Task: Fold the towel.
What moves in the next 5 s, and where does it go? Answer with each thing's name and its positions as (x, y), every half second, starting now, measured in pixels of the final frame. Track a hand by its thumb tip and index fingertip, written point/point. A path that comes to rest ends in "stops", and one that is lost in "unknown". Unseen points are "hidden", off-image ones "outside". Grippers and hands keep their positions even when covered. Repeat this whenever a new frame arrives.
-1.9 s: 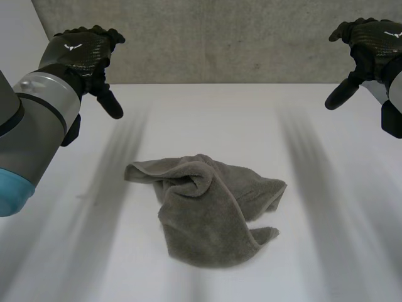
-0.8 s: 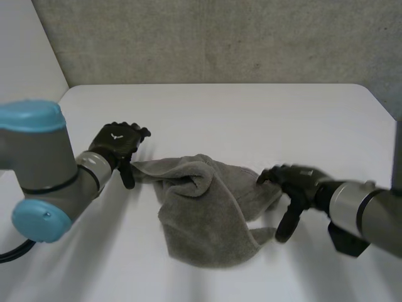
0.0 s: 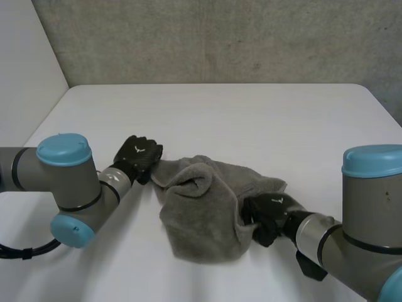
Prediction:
gray towel: (211, 204) (195, 52) (197, 149) (197, 154) (197, 157) (204, 154) (220, 150) (231, 147) (222, 147) (214, 146) (207, 146)
left robot hand: (144, 181)/(157, 160) (84, 24)/(87, 11) (108, 187)/(121, 161) (103, 194)/(117, 163) (103, 198)/(118, 162) (102, 193)/(118, 155) (89, 181)/(106, 147) (79, 173)/(97, 141) (87, 177)/(102, 149) (95, 181)/(108, 157) (99, 183)/(109, 162)
right robot hand: (259, 239)/(246, 220) (306, 28)/(300, 11) (295, 185)/(280, 161) (303, 201)/(283, 168) (312, 207)/(289, 171) (332, 187)/(312, 157) (370, 156)/(355, 130) (395, 135)/(383, 112) (363, 157)/(349, 133) (332, 178)/(314, 153) (308, 196)/(288, 169)

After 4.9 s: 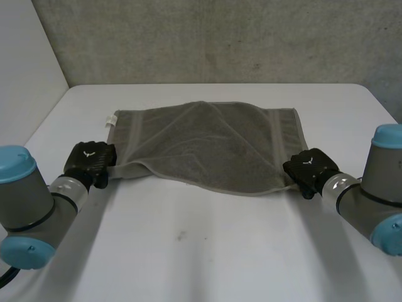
gray towel: (207, 146) (206, 147) (210, 149) (213, 151) (217, 153) (215, 159) (215, 159) (212, 162) (209, 165) stops
left robot hand: (102, 185)/(112, 164) (88, 174)/(97, 154) (96, 161)/(105, 141) (103, 148)/(113, 128) (111, 135)/(121, 115) (100, 135)/(111, 85) (102, 167)/(112, 109) (100, 153)/(108, 92) (101, 144)/(107, 81) (113, 145)/(121, 83) (148, 156)/(162, 97)
right robot hand: (307, 196)/(287, 169) (310, 198)/(290, 171) (312, 174)/(294, 151) (314, 151)/(298, 131) (316, 128)/(303, 111) (329, 123)/(317, 81) (327, 171)/(313, 147) (272, 141)/(255, 114) (204, 149)/(187, 126) (191, 181)/(175, 154) (257, 181)/(237, 136)

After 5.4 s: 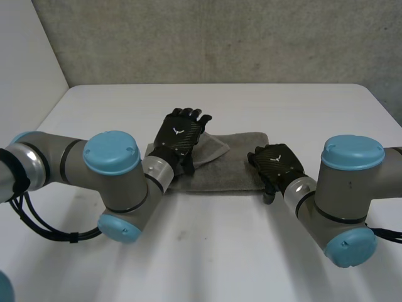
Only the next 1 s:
gray towel: (209, 164) (217, 170) (226, 175)
left robot hand: (190, 172)/(209, 118) (160, 171)/(174, 113) (131, 170)/(139, 109)
right robot hand: (268, 200)/(251, 158) (275, 191)/(260, 157) (281, 181)/(269, 156)

